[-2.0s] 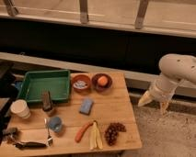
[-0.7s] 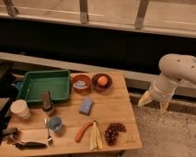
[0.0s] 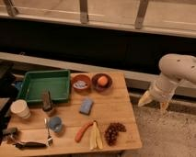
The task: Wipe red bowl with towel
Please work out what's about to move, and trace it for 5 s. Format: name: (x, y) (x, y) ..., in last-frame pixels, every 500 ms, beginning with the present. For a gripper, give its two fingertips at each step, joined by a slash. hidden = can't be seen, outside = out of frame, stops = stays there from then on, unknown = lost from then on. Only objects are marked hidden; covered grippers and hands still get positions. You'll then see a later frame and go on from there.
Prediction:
robot's right gripper: (141, 105)/(163, 112) (140, 101)/(162, 107) (123, 84)/(144, 88) (121, 83)/(142, 86) (114, 78)/(134, 80) (93, 72)/(112, 73) (87, 72)/(106, 73) (87, 75)/(105, 76) (85, 83)/(101, 84) (80, 80)/(96, 81) (79, 79)/(95, 79)

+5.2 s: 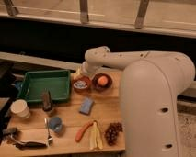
patterned towel: (80, 85) (80, 85) (80, 85) (80, 85) (80, 85) (80, 84) (80, 82) (82, 80) (84, 81) (83, 80) (86, 81)
robot's right gripper: (77, 78)/(93, 78) (75, 78)/(90, 79) (72, 79)/(87, 80) (73, 81)/(87, 83) (74, 82)/(88, 84) (77, 83)/(85, 85) (81, 83)/(82, 83) (81, 78)/(82, 78) (84, 79)/(85, 79) (83, 78)/(84, 78) (84, 81)/(85, 81)

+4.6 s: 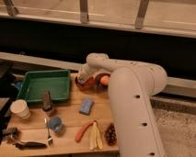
patterned towel: (82, 80) (87, 82) (86, 78) (83, 78) (84, 82) (83, 82) (81, 80) (83, 81) (86, 81) (85, 79) (84, 80)
robot's right gripper: (82, 78)/(83, 78) (86, 81)/(87, 82) (88, 76)/(89, 77) (83, 75)/(84, 76) (84, 83)/(85, 83) (88, 79)/(89, 79) (84, 77)/(85, 78) (82, 81)/(83, 81) (86, 81)/(87, 82) (85, 78)/(86, 78) (82, 80)/(83, 81)

